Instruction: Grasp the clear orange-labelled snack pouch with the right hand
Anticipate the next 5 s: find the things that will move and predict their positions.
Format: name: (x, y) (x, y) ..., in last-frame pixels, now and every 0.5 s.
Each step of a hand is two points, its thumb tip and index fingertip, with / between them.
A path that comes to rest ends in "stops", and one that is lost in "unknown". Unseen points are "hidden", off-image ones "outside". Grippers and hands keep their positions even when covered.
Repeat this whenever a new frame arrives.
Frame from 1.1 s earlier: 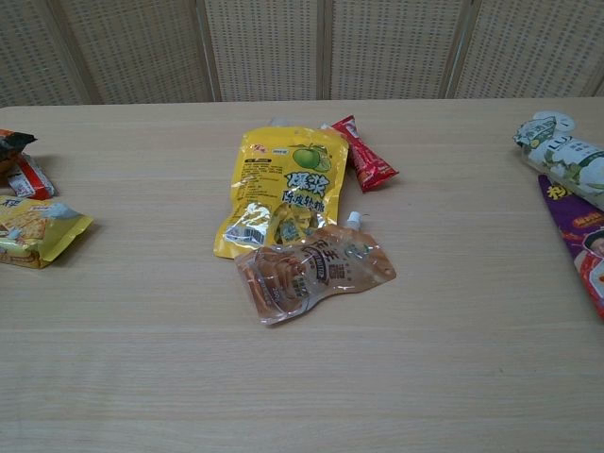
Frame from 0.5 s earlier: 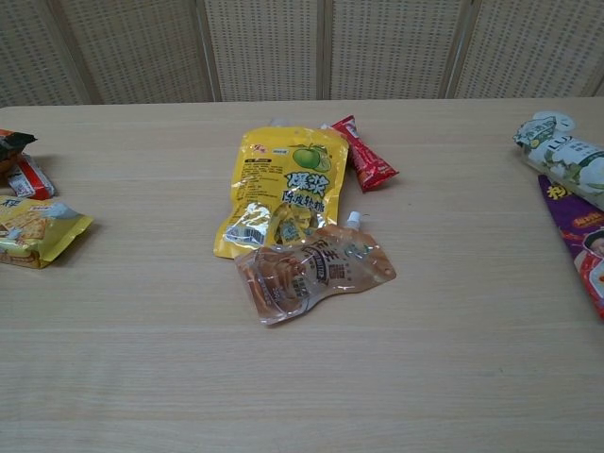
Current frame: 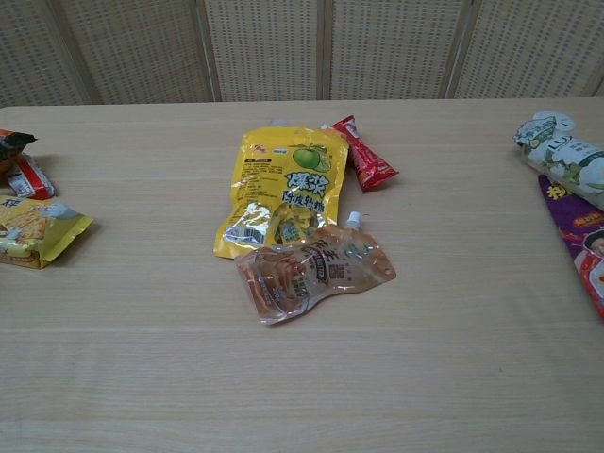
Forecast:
clear orange-labelled snack pouch: (312, 272) (312, 272) (312, 272) (312, 272) (312, 272) (312, 272) (313, 270) (314, 270) (314, 270) (317, 273) (322, 281)
five-fingered robot hand: outside (559, 285)/(453, 166) (459, 303)/(365, 198) (392, 299)/(316, 207) (345, 296)/(281, 218) (328, 298)/(272, 223) (334, 304)/(280, 233) (337, 306)/(280, 235) (335, 310)/(278, 240) (329, 309)/(281, 250) (322, 306)/(291, 263)

